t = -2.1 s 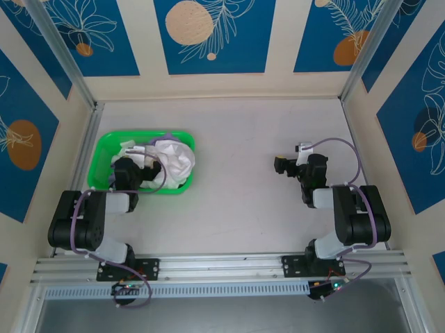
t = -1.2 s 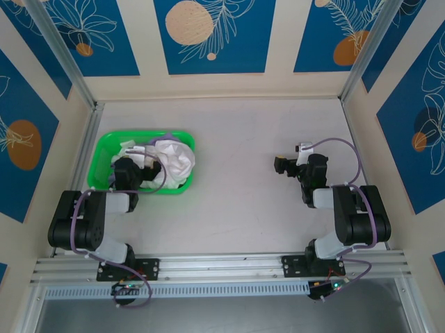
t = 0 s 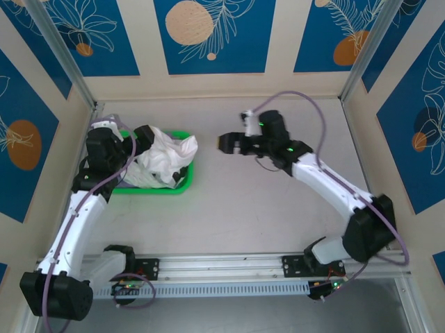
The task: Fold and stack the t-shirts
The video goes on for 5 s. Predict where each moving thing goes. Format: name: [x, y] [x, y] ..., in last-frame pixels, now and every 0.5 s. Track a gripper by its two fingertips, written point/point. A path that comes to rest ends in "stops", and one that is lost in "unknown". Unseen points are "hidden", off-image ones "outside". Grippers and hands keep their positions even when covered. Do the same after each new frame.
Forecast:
white t-shirt with black print: [159, 159] [161, 163] [167, 150] [192, 134] [269, 149] [281, 177] [279, 180] [277, 184] [272, 185] [253, 178] [235, 171]
green plastic basket: [141, 162] [141, 162] [141, 162] [141, 162] [141, 162] [139, 159] [129, 144] [119, 130] [111, 118] stops
purple t-shirt: [150, 163] [150, 163] [150, 163] [150, 163] [150, 163] [148, 160] [137, 145] [126, 130] [118, 118] stops
robot's left gripper: [126, 140]/[148, 130] [137, 153]/[157, 143] [125, 158]/[148, 149] [141, 166]/[163, 159] [165, 167]/[189, 166] [186, 160]/[198, 162] [174, 143]/[177, 144] [156, 118]/[159, 119] [151, 111]/[173, 115] [140, 111]/[168, 106] [172, 168]/[196, 166]
robot's right gripper: [219, 142]/[234, 142] [167, 155]/[174, 153] [177, 119]/[177, 119] [222, 64]/[223, 64] [287, 66]/[288, 66] [264, 133]/[265, 133] [254, 154]/[255, 154] [254, 152]/[255, 152] [244, 145]/[245, 145] [199, 102]/[212, 102] [262, 157]/[275, 162]

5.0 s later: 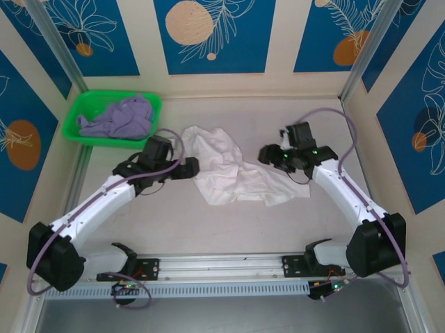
white t-shirt with black print: [235, 171] [235, 171] [235, 171] [235, 171] [233, 174] [221, 177] [220, 177] [219, 178] [219, 171] stops
robot's left gripper: [171, 169]/[195, 166] [229, 167]/[247, 170] [229, 167]/[240, 170] [232, 168]/[232, 168] [218, 158]/[218, 158] [145, 183]/[161, 179] [177, 205]/[197, 204] [200, 185]/[201, 185] [178, 120]/[178, 120] [158, 100]/[158, 100] [180, 101]/[180, 101]
robot's right gripper: [260, 156]/[274, 161] [286, 180]/[296, 190] [303, 182]/[312, 195] [299, 189]/[305, 197] [297, 186]/[298, 186] [276, 173]/[277, 173] [278, 175]/[279, 175] [280, 172]/[281, 173] [303, 133]/[304, 133] [315, 120]/[315, 120] [296, 122]/[296, 122]

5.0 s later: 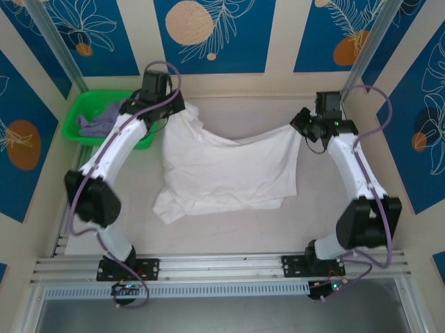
white t-shirt with black print: [222, 169] [235, 80] [235, 117] [235, 153] [235, 153] [235, 153] [241, 156] [249, 163] stops
robot's left gripper: [179, 102]/[179, 102] [180, 29]/[180, 29] [146, 161]/[160, 159] [159, 147]/[180, 142] [220, 159]/[228, 159] [229, 179]/[234, 179] [236, 191]/[242, 191] [248, 196]/[259, 198] [217, 148]/[235, 150] [213, 136]/[227, 139] [213, 136]/[219, 137]
robot's right gripper: [296, 122]/[297, 123] [308, 67]/[309, 67] [296, 151]/[301, 154] [291, 144]/[304, 154] [291, 124]/[297, 128] [295, 124]/[299, 127] [311, 123]/[315, 127] [317, 116]/[321, 119] [295, 112]/[299, 116] [301, 131]/[304, 134] [308, 134]/[311, 137]

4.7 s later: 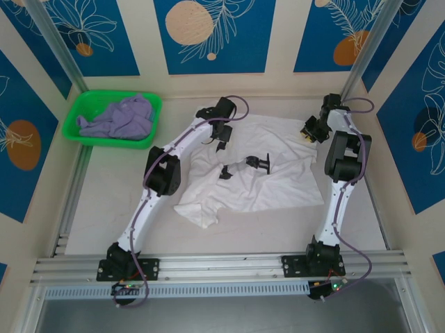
white t-shirt with black print: [249, 163] [249, 163] [248, 162] [245, 161] [243, 161] [243, 161] [243, 161] [243, 161] [242, 161] [233, 164] [230, 165]
robot's left gripper: [212, 132]/[224, 135] [216, 136]/[216, 136] [201, 126]/[201, 126] [171, 121]/[174, 121] [158, 120]/[177, 119] [192, 157]/[209, 158] [195, 159]/[207, 160] [194, 160]/[206, 162] [197, 164]/[198, 164] [170, 172]/[176, 172] [171, 177]/[171, 177]
robot's right gripper: [304, 135]/[307, 138] [309, 134]/[311, 137] [310, 133]/[312, 136] [309, 132]/[312, 136] [305, 124]/[313, 133] [296, 172]/[304, 182] [289, 178]/[295, 186] [292, 180]/[298, 188] stops

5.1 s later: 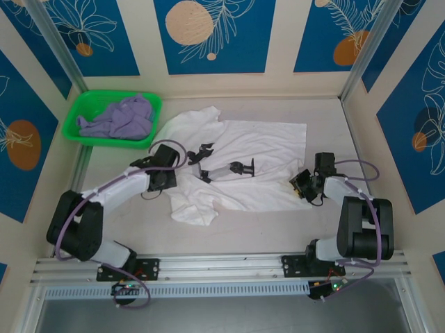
white t-shirt with black print: [230, 165] [222, 169] [220, 173] [220, 172] [224, 171] [228, 169] [236, 164] [241, 162] stops
robot's left gripper: [164, 181]/[164, 181] [135, 200]/[136, 200] [132, 193]/[141, 186] [177, 153]/[183, 152] [191, 141]/[195, 140] [206, 131]/[210, 130] [217, 124]/[222, 122] [202, 115]/[215, 109] [195, 126]/[216, 122] [186, 203]/[201, 203] [194, 207]/[208, 202]
robot's right gripper: [292, 184]/[295, 189] [295, 187]/[297, 190] [309, 186]/[311, 193] [277, 142]/[284, 147] [275, 135]/[279, 137] [294, 134]/[298, 137] [305, 122]/[308, 127] [297, 109]/[303, 120] [300, 137]/[310, 152] [308, 193]/[315, 205] [309, 197]/[315, 207]

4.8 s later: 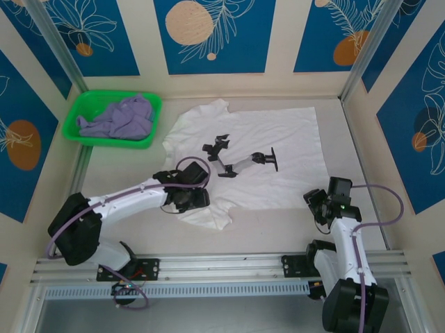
robot's left gripper: [191, 205]/[204, 202] [204, 205]/[216, 201] [205, 209]/[214, 206] [203, 210]/[210, 208] [204, 212]/[204, 212] [194, 215]/[194, 215] [192, 222]/[192, 222] [197, 221]/[197, 221] [193, 217]/[193, 217] [190, 215]/[190, 215] [182, 226]/[182, 226]
robot's right gripper: [309, 198]/[315, 209] [308, 197]/[314, 207] [308, 197]/[313, 207] [308, 197]/[313, 207] [308, 197]/[314, 207] [314, 204]/[318, 214] [324, 203]/[326, 211] [327, 201]/[330, 210] [327, 205]/[330, 211] [329, 207]/[329, 208] [323, 192]/[323, 192]

